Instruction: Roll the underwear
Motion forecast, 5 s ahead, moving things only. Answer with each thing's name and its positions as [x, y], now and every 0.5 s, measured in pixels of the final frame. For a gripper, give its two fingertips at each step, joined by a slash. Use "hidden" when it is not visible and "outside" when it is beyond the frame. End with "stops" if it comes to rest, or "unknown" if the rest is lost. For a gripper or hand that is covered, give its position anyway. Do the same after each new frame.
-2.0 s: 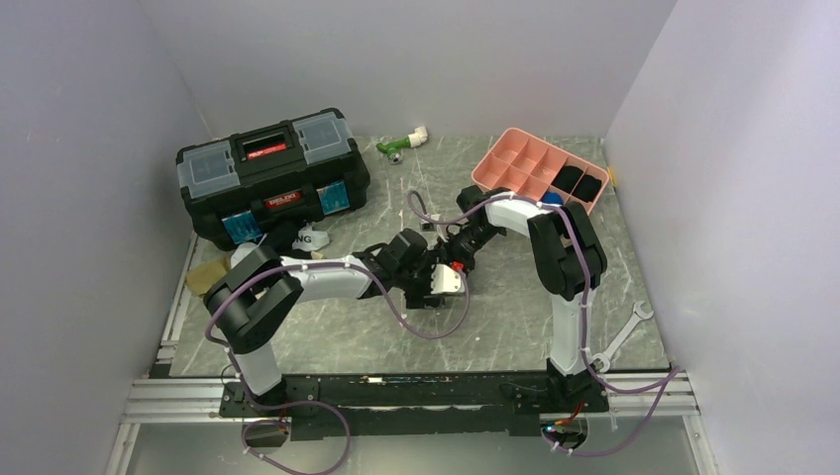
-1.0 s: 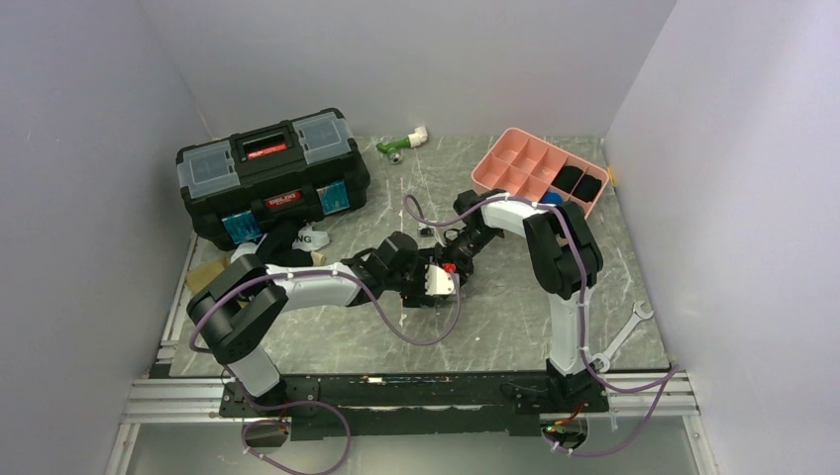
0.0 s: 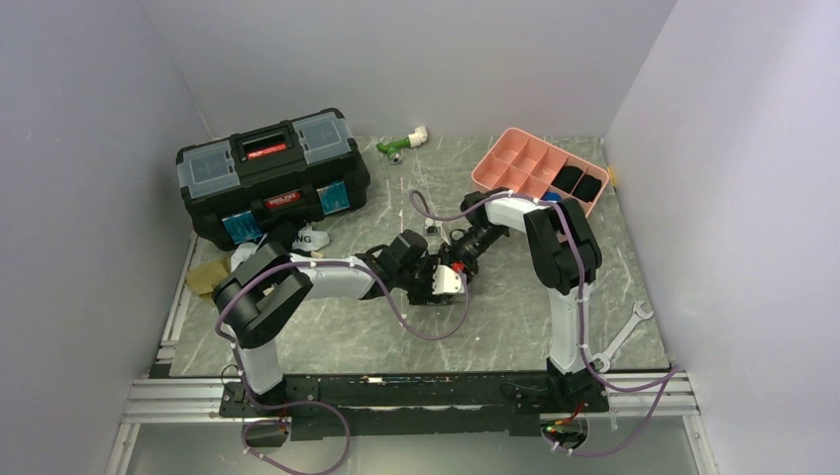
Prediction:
grey rolled underwear: [444, 295] [449, 293] hidden hidden hidden hidden hidden [417, 244] [412, 239] [397, 228] [374, 212]
pink divided organizer tray: [539, 176] [539, 176] [539, 176] [539, 176] [539, 181] [539, 185] [539, 185] [539, 185] [539, 190] [538, 201] [514, 220]
robot's left gripper: [440, 274]/[438, 298] [443, 275]/[441, 298] [443, 283]/[441, 293] [437, 281]/[435, 291] [423, 271]/[423, 281] [411, 239]/[412, 249] [399, 237]/[402, 248] [397, 238]/[400, 248] [393, 236]/[396, 246] [376, 224]/[380, 234] [355, 218]/[360, 227]
robot's right gripper: [447, 298]/[448, 294] [447, 297]/[448, 295] [448, 298]/[449, 295] [449, 296]/[453, 287] [468, 272]/[477, 256] [498, 218]/[514, 202] [517, 215]/[531, 200] [519, 213]/[532, 201] [520, 214]/[526, 207] [516, 228]/[519, 225] [485, 255]/[487, 254]

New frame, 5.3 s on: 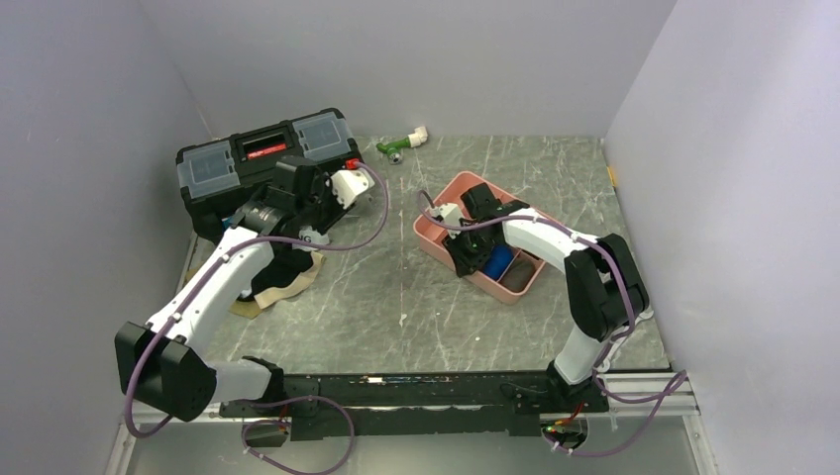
grey rolled underwear: [356, 201] [350, 197] [354, 199] [440, 210] hidden hidden hidden hidden hidden hidden hidden
pink divided organizer tray: [487, 236] [465, 250] stops
robot's left gripper: [336, 205]/[342, 214] [326, 200]/[334, 208] [340, 201]/[348, 208] [416, 212]/[423, 221] [462, 207]/[467, 215] [460, 217]/[465, 225] [467, 215]/[472, 224] [466, 222]/[471, 230] [471, 228]/[475, 238] stops
robot's right gripper: [458, 275]/[462, 270] [430, 292]/[438, 281] [453, 247]/[464, 234] [513, 232]/[531, 223] [541, 242]/[561, 237] [545, 240]/[565, 235] [546, 240]/[565, 236] [545, 241]/[564, 238] [544, 243]/[562, 239] [543, 245]/[561, 241] [539, 250]/[556, 247]

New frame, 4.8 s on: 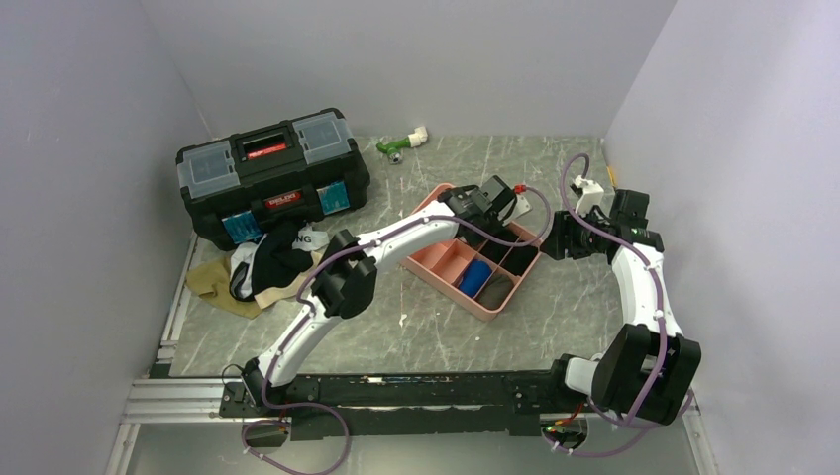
robot's left gripper: [471, 231]/[476, 240] [472, 233]/[478, 241] [473, 235]/[479, 242] [472, 235]/[479, 241] [470, 236]/[477, 242] [470, 240]/[477, 245] [469, 239]/[478, 245] [464, 230]/[480, 242] [464, 224]/[483, 239] [461, 228]/[480, 243] [461, 210]/[482, 228]
robot's right gripper: [542, 247]/[559, 243] [533, 256]/[547, 255] [527, 254]/[540, 254] [522, 257]/[534, 257] [521, 259]/[532, 258] stops

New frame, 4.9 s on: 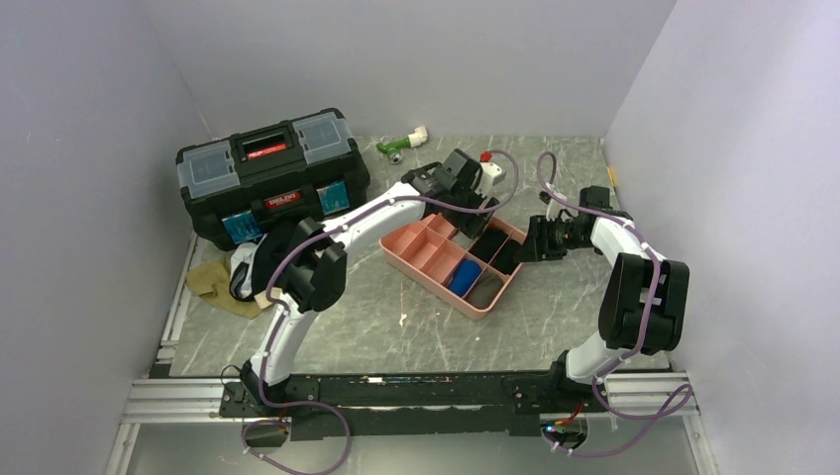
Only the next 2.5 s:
robot's left gripper: [461, 217]/[481, 234] [442, 190]/[462, 216] [386, 184]/[408, 215] [335, 197]/[362, 225] [294, 205]/[327, 226] [253, 215]/[293, 229]
robot's right gripper: [515, 259]/[526, 258] [521, 245]/[538, 241] [515, 219]/[531, 212] [504, 233]/[520, 224] [507, 243]/[526, 232] [520, 248]/[554, 230]

